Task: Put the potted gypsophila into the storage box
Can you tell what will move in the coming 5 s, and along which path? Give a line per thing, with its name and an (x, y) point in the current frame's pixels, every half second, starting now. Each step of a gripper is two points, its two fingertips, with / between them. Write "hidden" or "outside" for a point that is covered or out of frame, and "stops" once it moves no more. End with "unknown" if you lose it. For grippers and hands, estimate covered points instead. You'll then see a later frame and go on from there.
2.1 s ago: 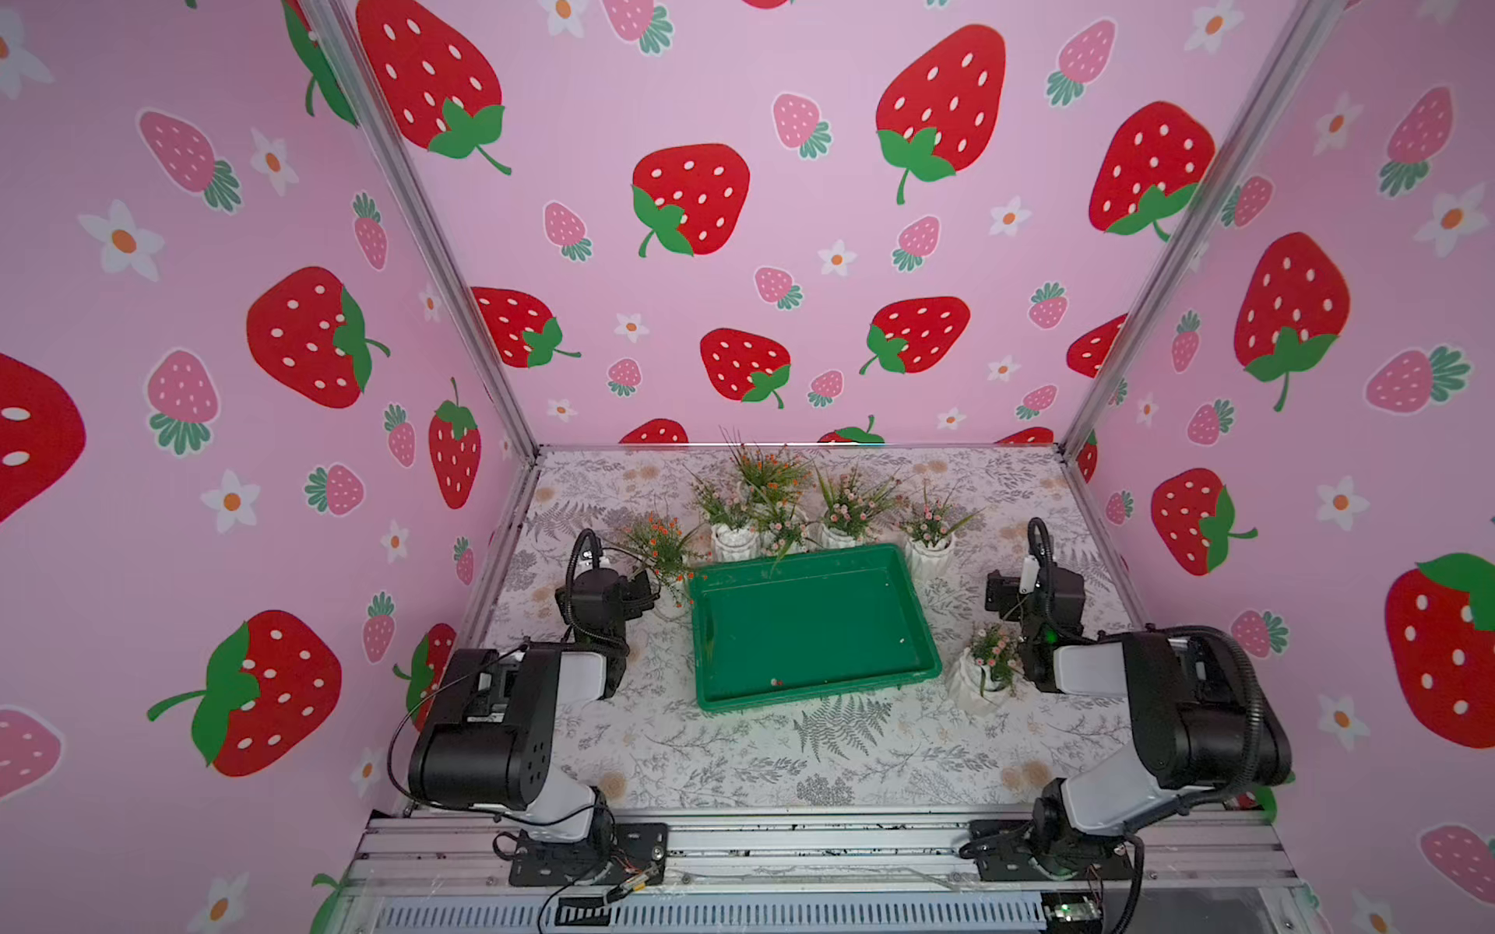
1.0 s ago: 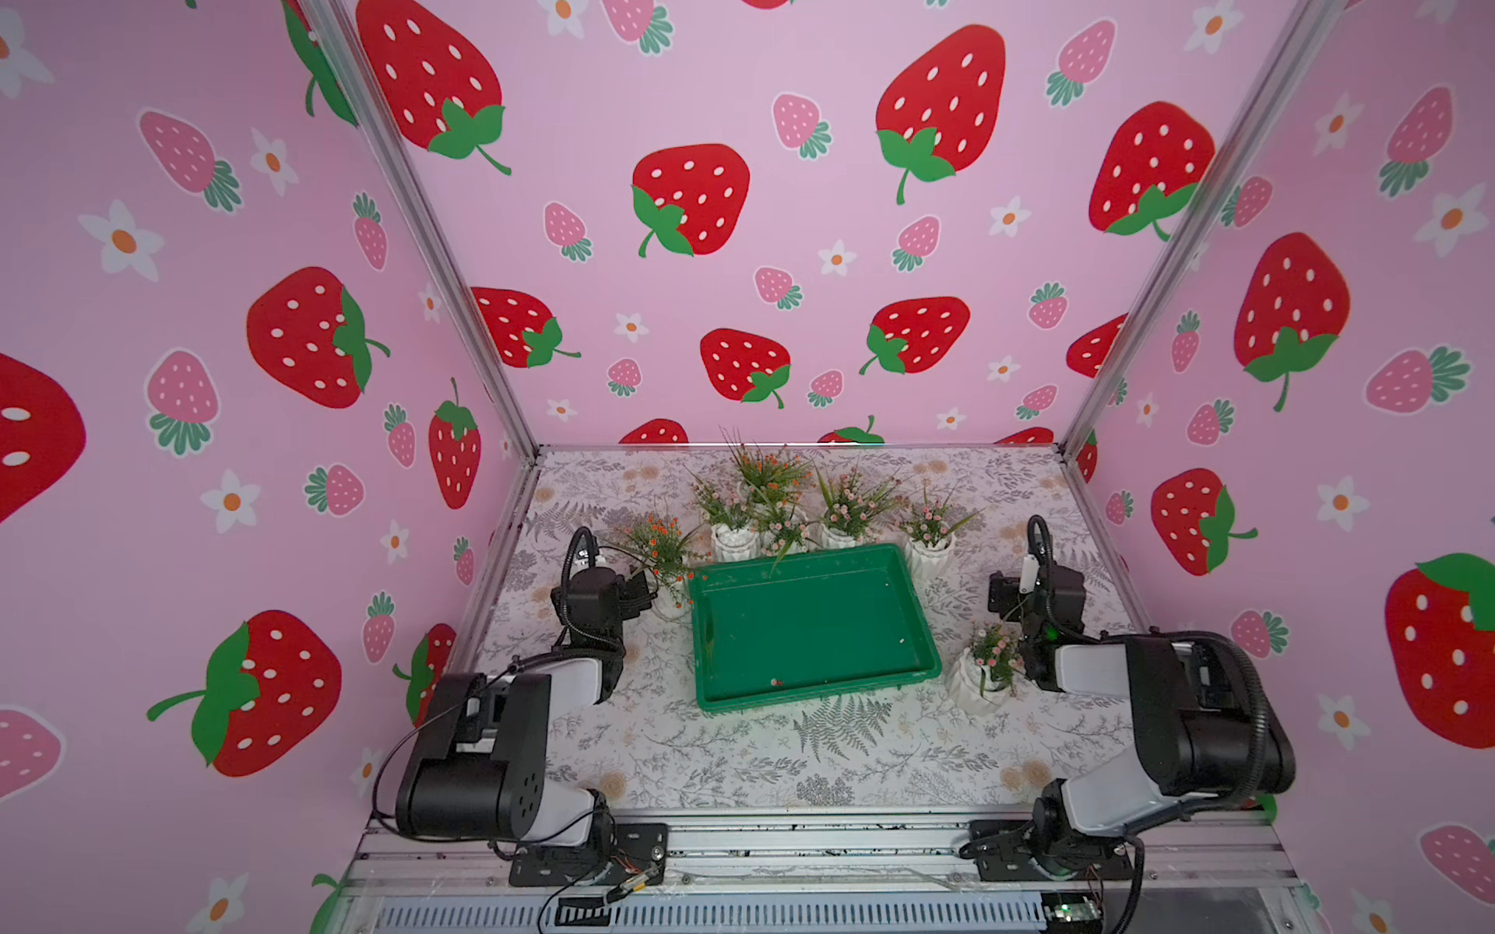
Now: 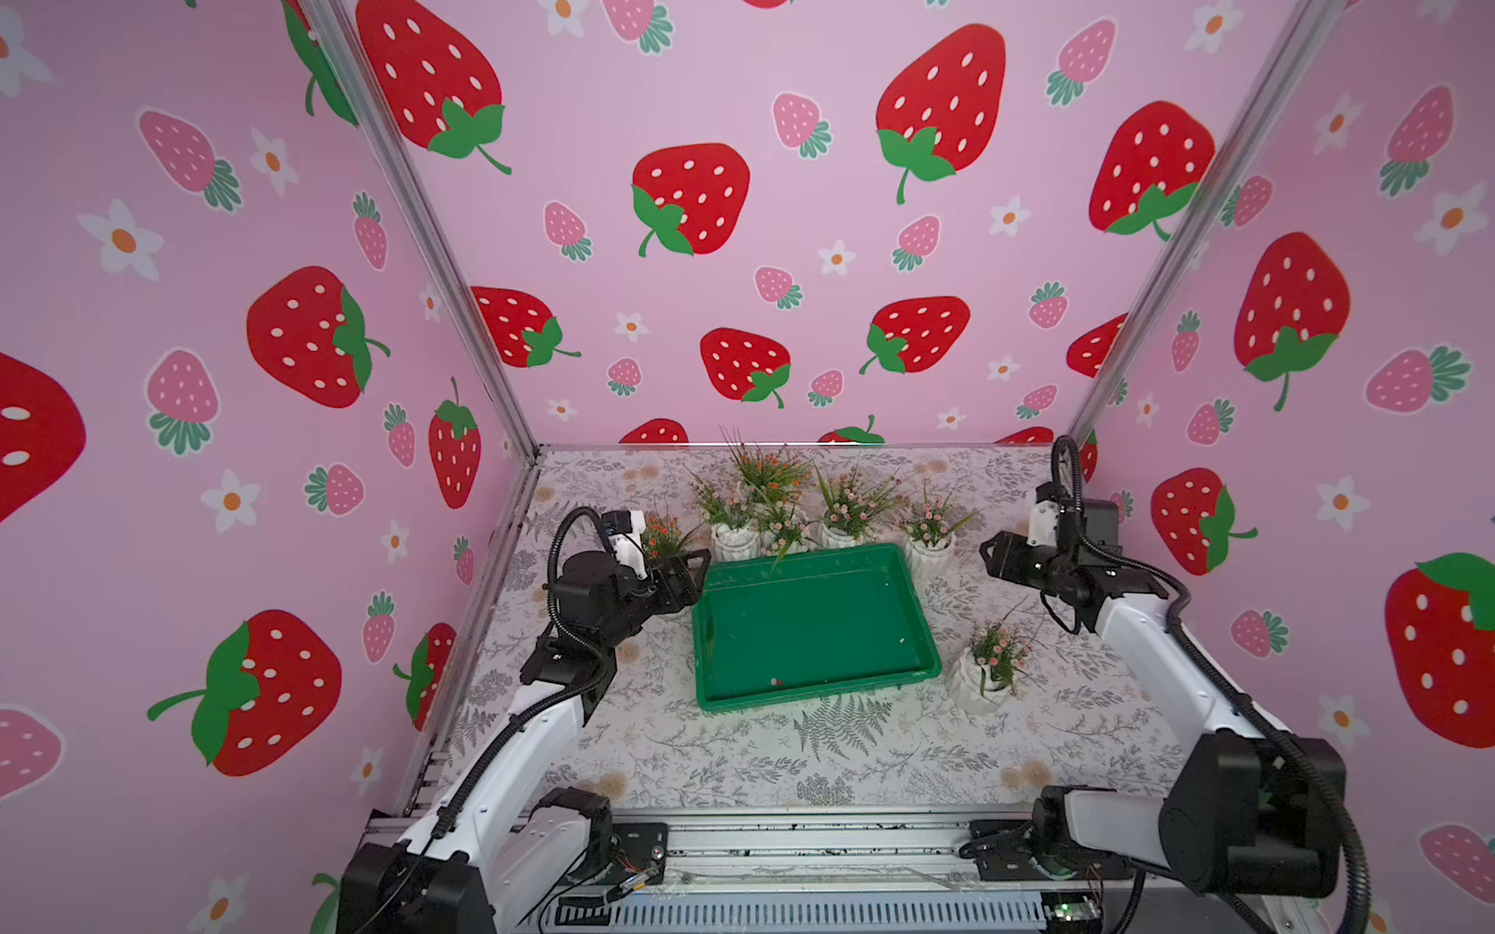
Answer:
pink gypsophila in white pot: (932, 532) (932, 532) (932, 532) (930, 532) (927, 532) (930, 533) (943, 535) (911, 541) (833, 559) (778, 571) (739, 568)
robot's left gripper: (672, 560)/(707, 555) (689, 569)/(721, 564) (709, 572)/(736, 570) (725, 575)/(751, 574) (724, 576)/(750, 576) (722, 573)/(749, 573) (720, 569)/(747, 570) (718, 568)/(745, 567) (698, 579)/(726, 572) (681, 601)/(711, 591) (644, 609)/(678, 591)
robot's right gripper: (983, 548)/(1011, 555) (966, 544)/(985, 552) (954, 537)/(969, 543) (945, 531)/(956, 535) (944, 533)/(949, 534) (950, 537)/(954, 538) (971, 532)/(976, 533) (936, 535)/(941, 536) (856, 545)/(860, 544) (802, 563)/(806, 562) (755, 553)/(759, 553)

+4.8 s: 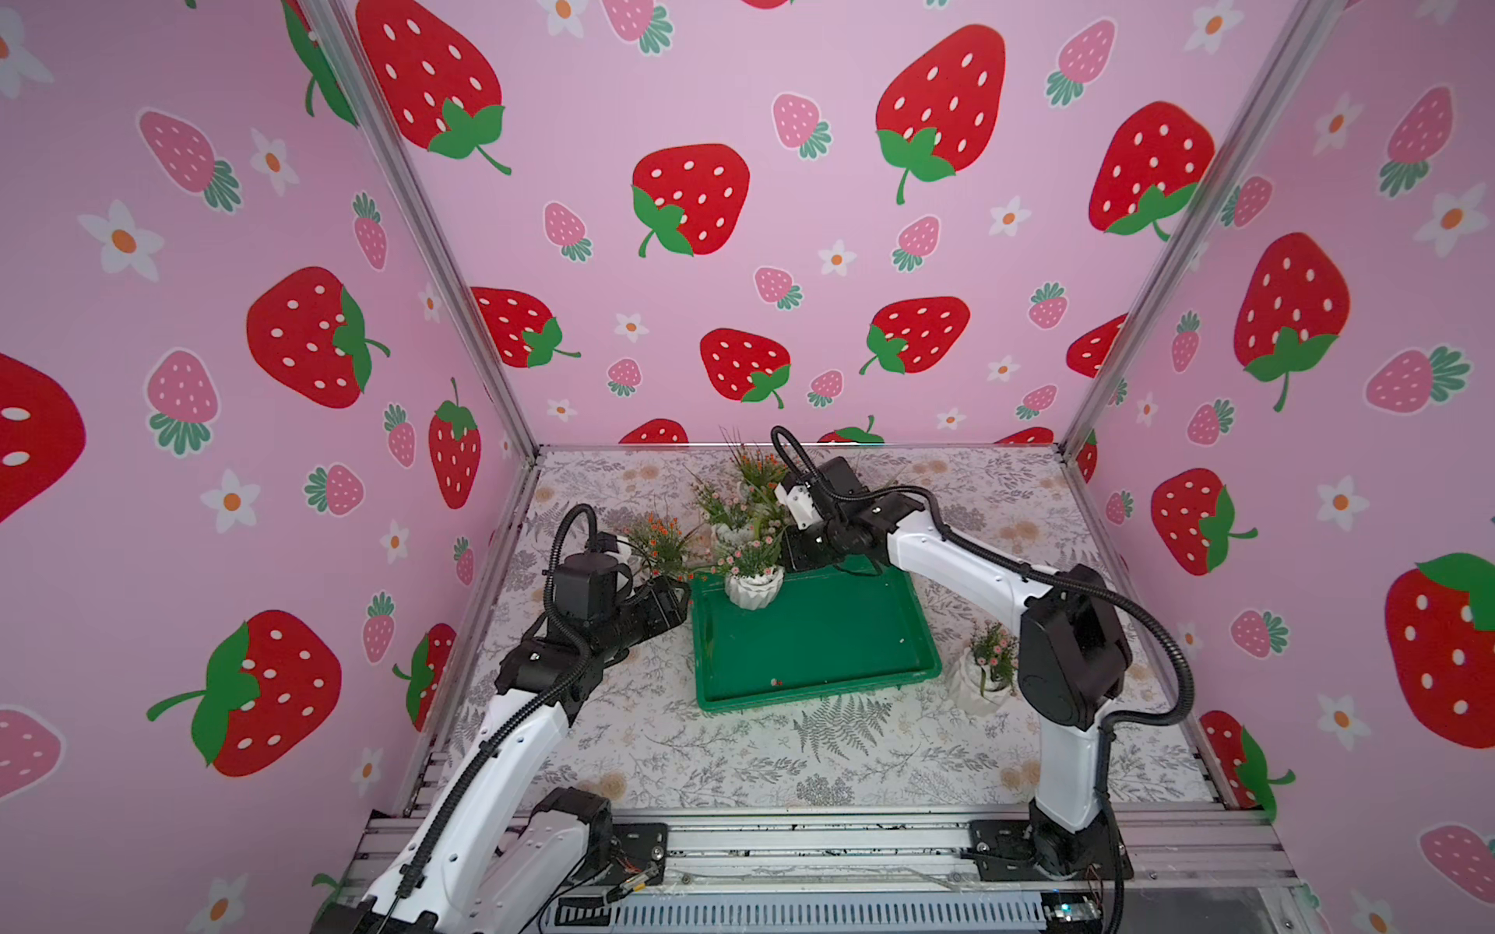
pink gypsophila in white pot: (750, 570) (722, 565) (733, 585) (729, 593) stops
robot's left gripper: (655, 604)/(688, 589) (632, 612)/(666, 592) (636, 610)/(670, 591) (633, 606)/(665, 588) (632, 606)/(663, 587) (610, 611)/(637, 589) (600, 597)/(621, 577) (611, 571)/(630, 559) (634, 570)/(649, 564) stops
robot's right gripper: (773, 558)/(777, 558) (743, 553)/(747, 553) (756, 573)/(761, 572) (750, 581)/(755, 581) (744, 582)/(755, 580) (777, 563)/(797, 558) (829, 548)/(848, 544) (825, 556)/(842, 552) (822, 549)/(837, 546) (819, 549)/(833, 546) (808, 550)/(818, 548)

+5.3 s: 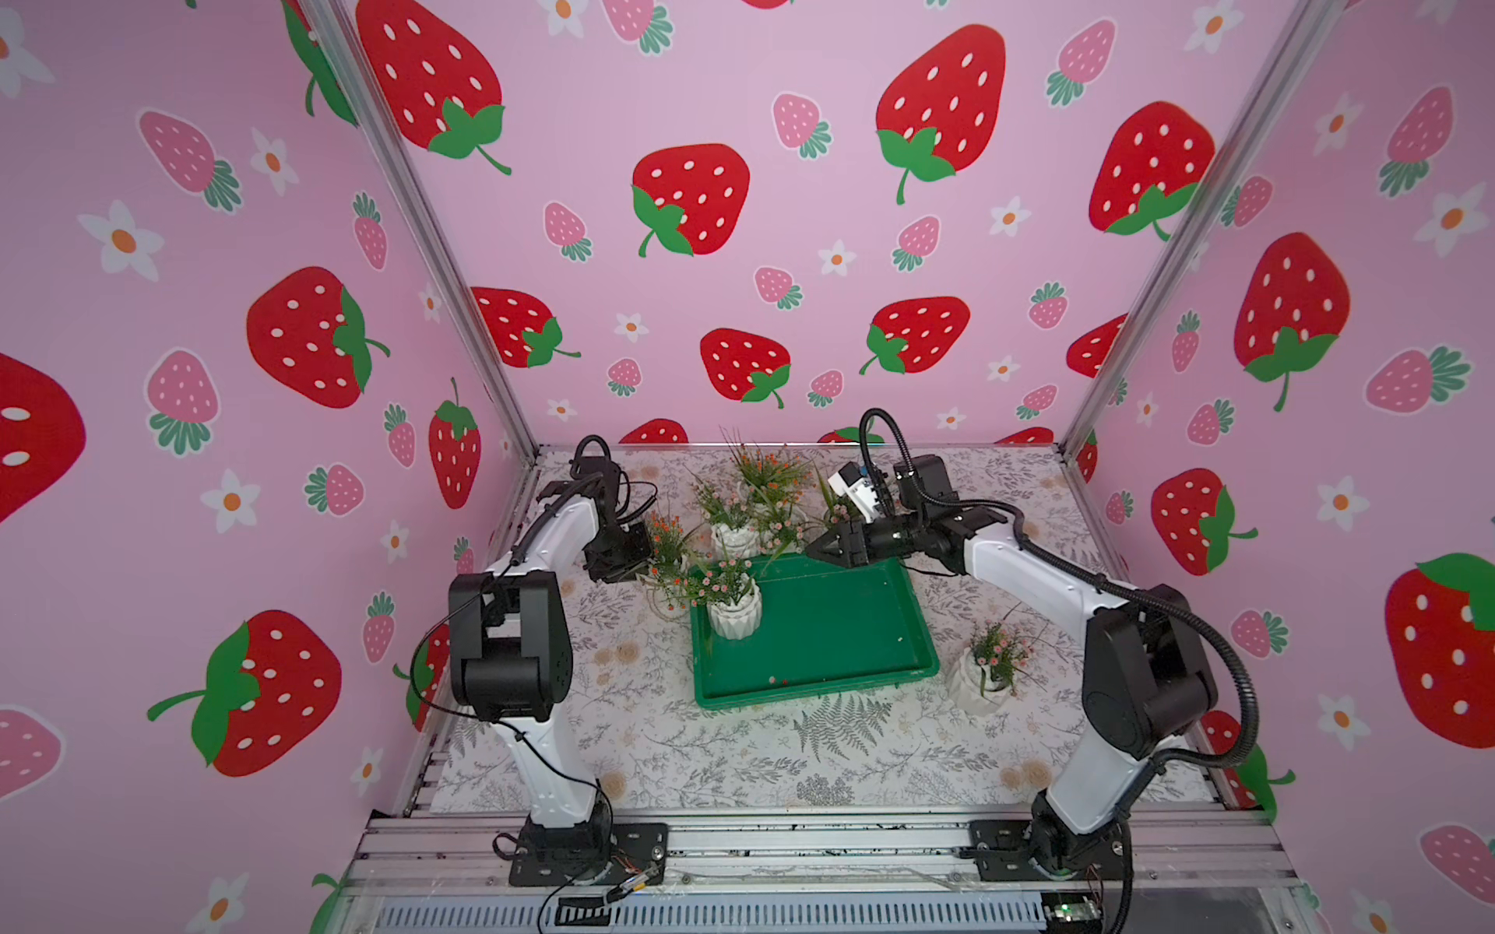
orange gypsophila in white pot: (663, 563) (665, 563) (645, 548) (623, 529) (676, 520) (758, 528) (825, 546) (821, 586) (804, 591) (795, 588) (791, 586)
robot's left gripper: (638, 576)/(649, 572) (642, 575)/(646, 574) (633, 569)/(637, 568) (600, 541)/(604, 539) (640, 523)/(644, 521) (754, 517)/(758, 517) (804, 540)/(808, 540) (800, 577)/(804, 577) (779, 577)/(783, 577) (770, 581)/(774, 581) (763, 578)/(767, 578)
robot's right gripper: (807, 550)/(817, 549) (808, 552)/(818, 550) (809, 552)/(819, 550) (812, 548)/(822, 546) (832, 545)/(842, 543) (874, 546)/(885, 546) (903, 548)/(916, 550) (906, 552)/(919, 554) stops

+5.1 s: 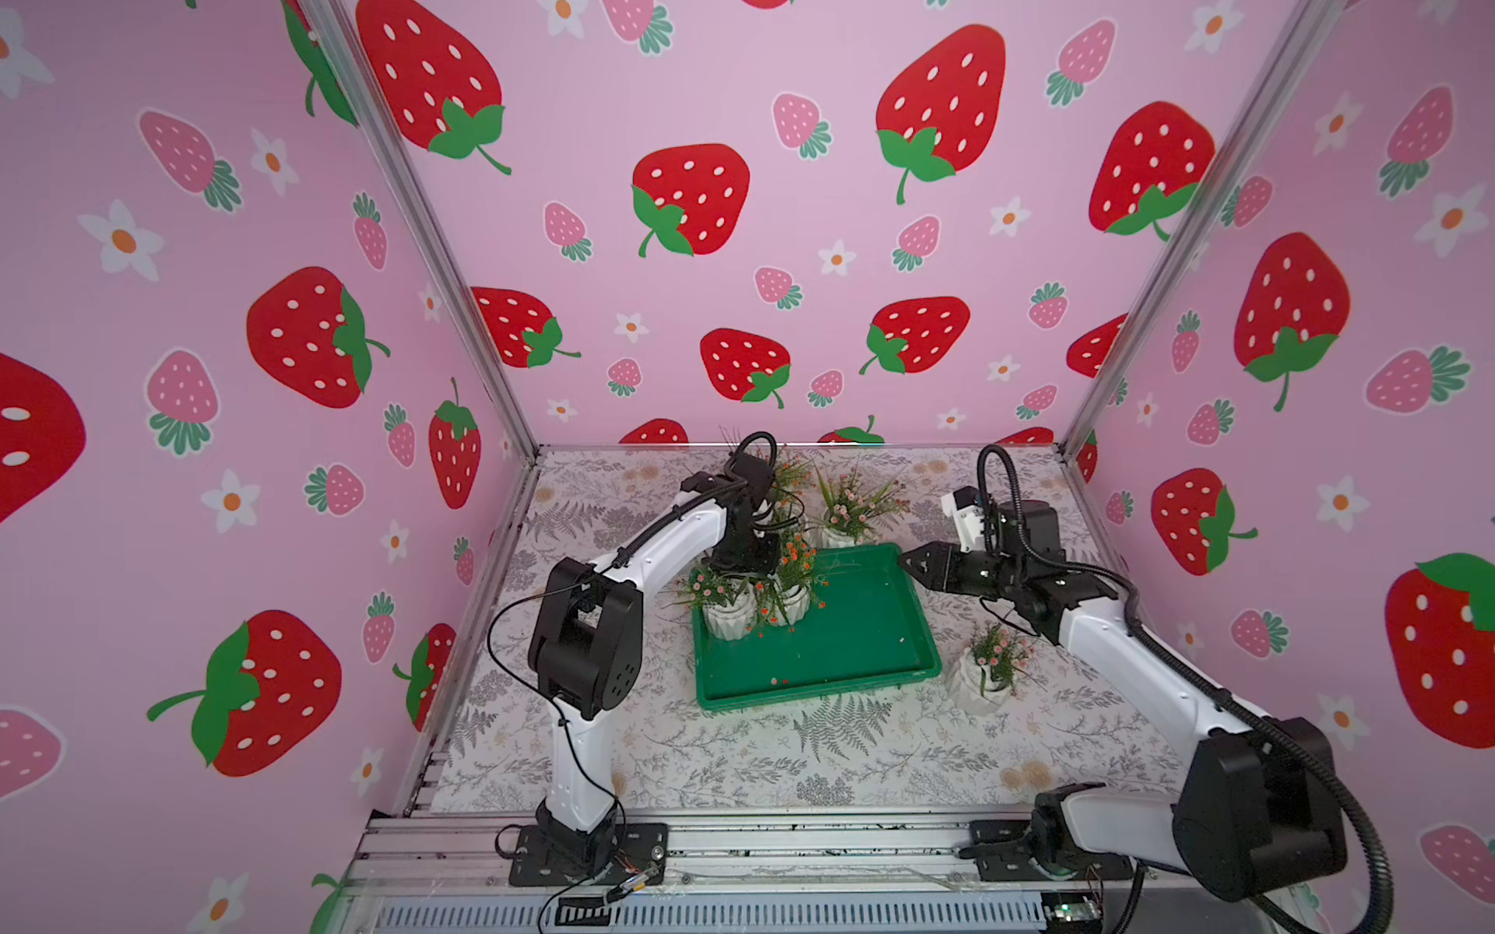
robot's left gripper: (762, 578)/(765, 578) (762, 581)/(767, 582) (762, 562)/(780, 561) (730, 539)/(748, 537) (696, 550)/(713, 546) stops
robot's right gripper: (899, 559)/(912, 562) (899, 559)/(912, 562) (900, 560)/(914, 563) (913, 567)/(930, 570) (904, 547)/(921, 550) (871, 530)/(886, 533) (866, 520)/(880, 524) (856, 522)/(868, 525) stops

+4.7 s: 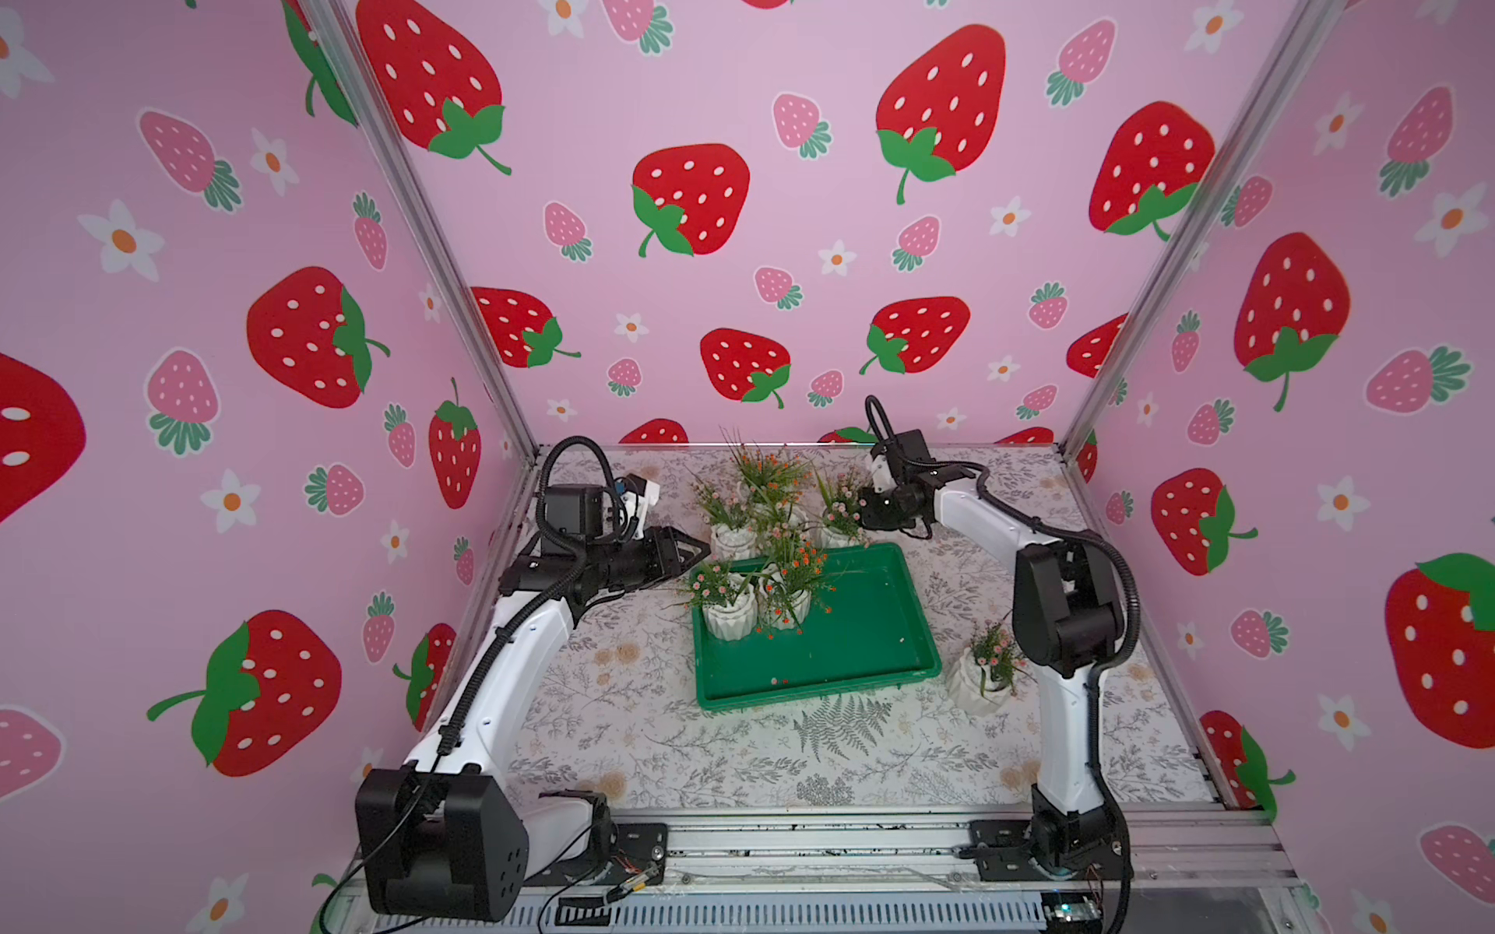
pale-flowered gypsophila in white pot: (841, 511) (843, 511) (850, 511) (863, 511) (864, 535) (858, 564) (850, 577) (846, 586) stops
robot's right gripper: (856, 518)/(862, 519) (856, 519)/(862, 519) (867, 514)/(872, 515) (881, 505)/(886, 506) (887, 534)/(892, 535) (880, 558)/(885, 559) (865, 569)/(870, 569) (861, 578)/(866, 578) (859, 575)/(864, 575) (851, 578)/(861, 578) (856, 561)/(875, 560)

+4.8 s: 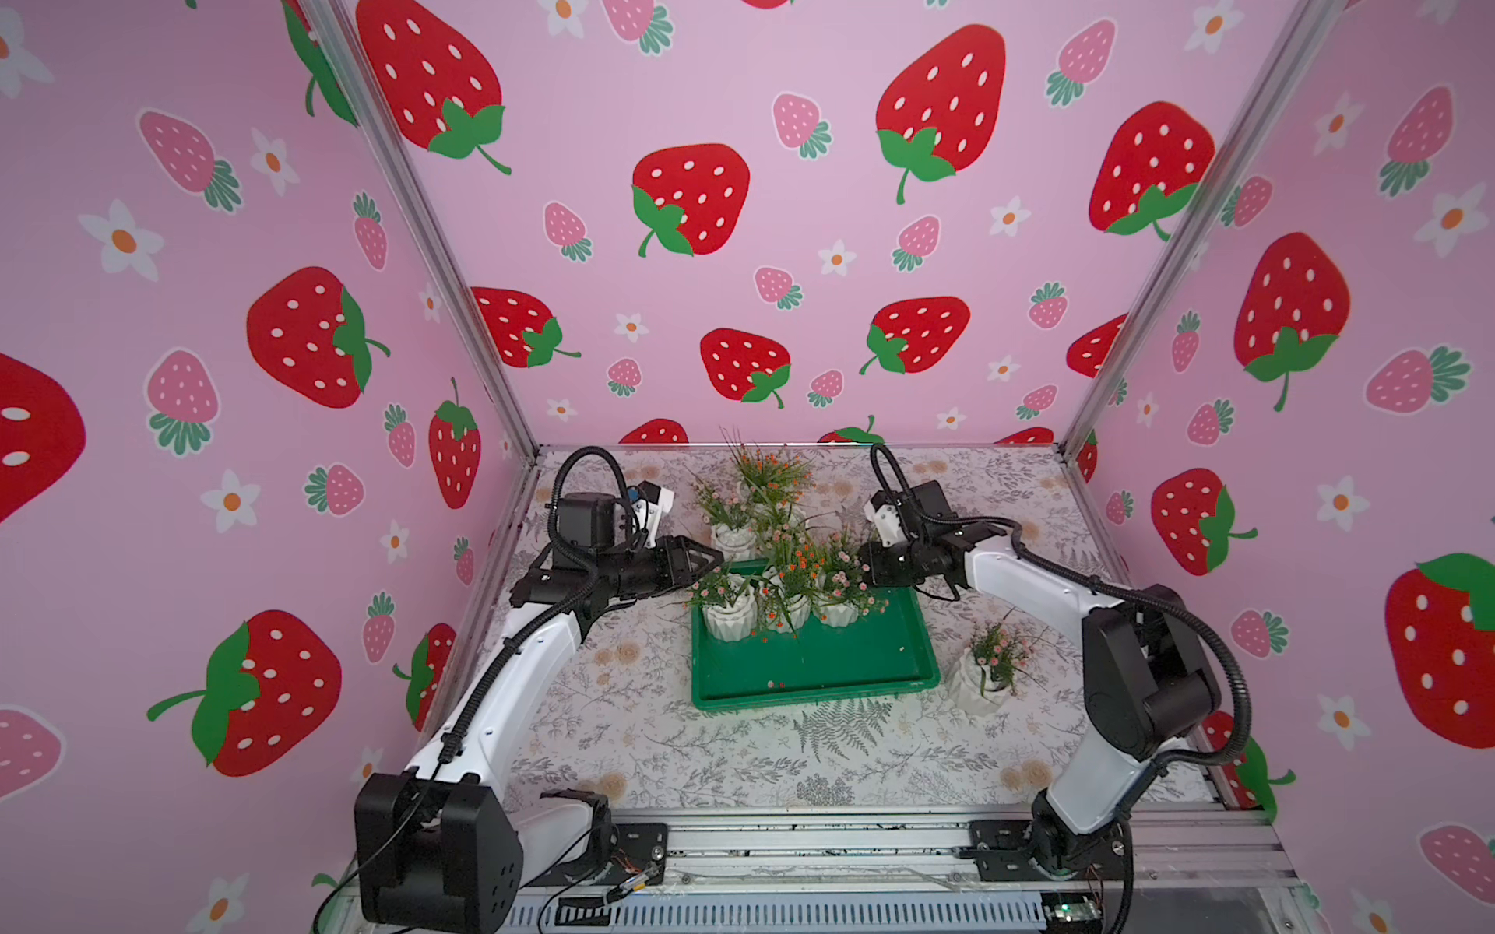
robot's left gripper: (709, 563)/(722, 558) (708, 560)/(721, 555) (714, 555)/(726, 551) (773, 607)/(785, 607) (785, 619)/(798, 619) (779, 614)/(791, 614) (772, 607)/(784, 606) (764, 596)/(776, 595) (752, 589)/(766, 588) (723, 582)/(738, 579) (709, 594)/(725, 592)
robot's right gripper: (847, 572)/(864, 572) (903, 555)/(925, 555) (930, 630)/(948, 628) (952, 677)/(973, 674) (956, 677)/(973, 674) (959, 675)/(970, 674) (960, 674)/(967, 673) (970, 663)/(977, 662) (962, 621)/(969, 619) (885, 630)/(890, 625) (820, 641)/(824, 635)

